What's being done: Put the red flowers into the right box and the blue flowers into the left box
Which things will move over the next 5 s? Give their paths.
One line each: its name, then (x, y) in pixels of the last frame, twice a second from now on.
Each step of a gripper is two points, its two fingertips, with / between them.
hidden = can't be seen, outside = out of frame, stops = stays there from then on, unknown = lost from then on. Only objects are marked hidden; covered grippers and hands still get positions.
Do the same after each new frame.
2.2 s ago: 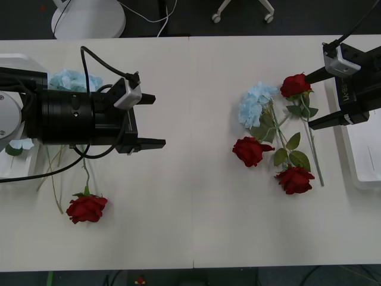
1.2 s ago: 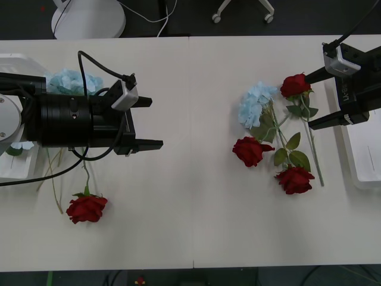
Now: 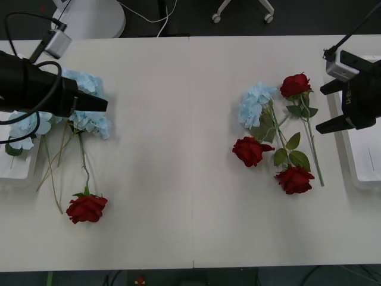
red rose with dark leaves: (302, 113) (302, 113) (302, 113) (302, 113) (301, 114) (297, 115) (294, 114) hidden hidden hidden hidden
blue hydrangea: (36, 141) (36, 140) (37, 139) (37, 138) (41, 132) (44, 132) (45, 132) (44, 133) (44, 133) (46, 133) hidden
left gripper: (107, 108)/(108, 103) (96, 121)/(97, 116) (86, 133)/(86, 128) (76, 145)/(76, 141) (64, 159)/(64, 155) (58, 165)/(58, 162) (61, 156)/(61, 153) (57, 158)/(57, 153) (53, 159)/(53, 153) (51, 156)/(51, 153) outside
right gripper: (320, 90)/(316, 128) (312, 96)/(307, 126) (304, 102)/(299, 123) (296, 108)/(290, 120) (294, 112)/(288, 123) (298, 115)/(296, 120) (299, 113)/(296, 116) outside outside outside outside

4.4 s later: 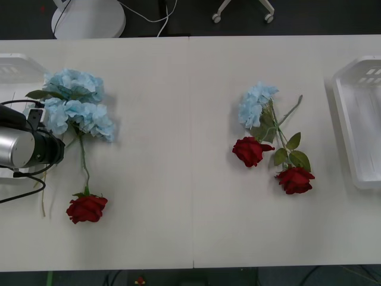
blue hydrangea: (46, 133) hidden hidden hidden hidden (6, 108) (6, 108) (7, 108) (10, 107) stops
left gripper: (51, 156)/(51, 153) outside outside outside outside outside (33, 113)/(39, 103) (52, 116)/(61, 110) (57, 116)/(67, 113) (57, 113)/(67, 111) (61, 112)/(71, 110)
right gripper: outside outside (375, 63)/(361, 78) (360, 70)/(351, 88) (336, 82)/(334, 106) (317, 93)/(315, 116) (308, 104)/(300, 120) (310, 124)/(326, 151) (293, 147)/(304, 153) (283, 160)/(299, 164) (276, 167)/(296, 170)

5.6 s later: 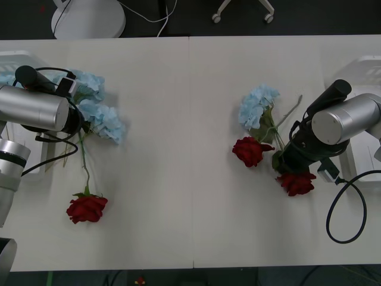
red rose with leaves: (290, 163) (293, 160) (296, 158) (293, 140) (291, 122) (302, 103) (316, 97) (318, 90) (309, 101) (320, 98) (360, 76)
red rose: (261, 140) (262, 141) (263, 142) (262, 146) (261, 150) (265, 135) (287, 145) (304, 139) (292, 147) (284, 151) (282, 151)
blue hydrangea: (73, 99) (74, 98) (74, 97) (50, 76) (25, 55) hidden hidden hidden hidden hidden hidden
blue hydrangea: (92, 127) (94, 125) (96, 123) (97, 131) (98, 138) (96, 126) stops
blue hydrangea: (262, 117) (254, 123) (246, 129) (248, 142) (249, 155) (253, 138) (280, 150) (304, 146) (297, 153) (291, 158) (287, 159)
left gripper: (70, 122)/(88, 126) (73, 117)/(84, 119) (76, 112)/(80, 112) (48, 91)/(52, 91) (20, 70)/(24, 70) outside outside outside outside (18, 115)/(34, 112) (50, 135)/(67, 140)
right gripper: (286, 166)/(290, 167) (293, 164)/(296, 165) (299, 162)/(303, 164) (297, 140)/(300, 142) (295, 117)/(298, 120) (309, 97)/(311, 99) (321, 90)/(324, 92) (323, 80)/(326, 81) (316, 88)/(319, 90) (311, 94)/(315, 95) outside

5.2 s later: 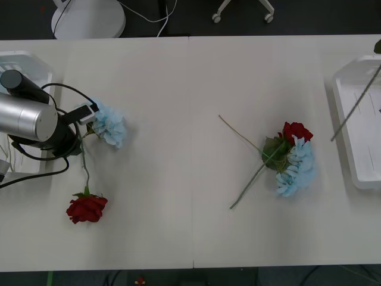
red rose with leaves: (376, 67) hidden hidden hidden (376, 104) stops
blue hydrangea: (96, 126) (94, 126) (89, 115) (31, 60) hidden hidden hidden hidden hidden hidden hidden
blue hydrangea: (285, 160) (285, 160) (285, 160) (285, 160) (285, 160) (285, 160) (285, 160) (285, 160) (286, 161) (290, 166) (291, 167)
left gripper: (63, 143)/(80, 152) (72, 144)/(81, 149) (77, 134)/(80, 135) (17, 92)/(20, 91) outside outside outside outside outside outside (61, 167)/(101, 161)
right gripper: outside outside outside outside outside outside (306, 108)/(312, 141) (282, 135)/(283, 163) (274, 145)/(277, 170) (275, 149)/(282, 170) (276, 151)/(285, 168)

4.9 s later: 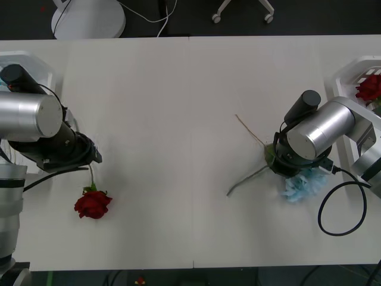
red rose: (281, 155) (272, 145) (264, 136) (263, 133) (263, 129) stops
red rose: (92, 184) (92, 184) (92, 184) (95, 186) (99, 187) (107, 151) (115, 123) (121, 125) stops
blue hydrangea: (292, 169) (284, 158) (276, 146) (278, 140) (280, 135) (281, 135) (282, 135) (283, 135) (284, 135) stops
left gripper: (60, 166)/(101, 160) (67, 171)/(103, 166) (74, 176)/(106, 172) (85, 173)/(102, 171) (95, 170)/(98, 169) (102, 146)/(104, 144) (108, 130)/(108, 122) (110, 140)/(108, 117) (101, 134)/(105, 122) (102, 135)/(105, 124) (112, 140)/(108, 124)
right gripper: (276, 153)/(286, 170) (273, 144)/(283, 160) (269, 136)/(280, 150) (277, 132)/(286, 145) (284, 128)/(293, 139) (284, 129)/(292, 140) (283, 132)/(292, 141) (277, 137)/(298, 143) (285, 131)/(299, 140) (281, 128)/(295, 148) (271, 128)/(288, 156)

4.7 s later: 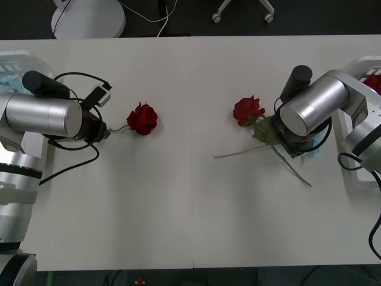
red rose: (121, 125) (121, 125) (121, 125) (121, 125) (123, 116) (119, 64) (131, 55) (186, 81) (183, 69) stops
blue hydrangea: (286, 136) (286, 136) (288, 136) (289, 136) (289, 136) (289, 136) (285, 122) (311, 89) (316, 111) (315, 126) (315, 129)
left gripper: (105, 137)/(105, 124) (117, 142)/(110, 124) (126, 144)/(116, 124) (120, 131)/(118, 127) (123, 121)/(121, 117) (121, 76)/(121, 72) (145, 71)/(142, 65) (201, 95)/(198, 88) (200, 82)/(196, 76) stops
right gripper: (276, 127)/(293, 154) (268, 129)/(285, 157) (268, 129)/(287, 157) (266, 127)/(283, 155) (270, 129)/(286, 154) (277, 139)/(283, 147) (283, 128)/(286, 131) (313, 99)/(316, 101) (315, 123)/(318, 125) (307, 132)/(321, 135) (331, 119)/(341, 122)

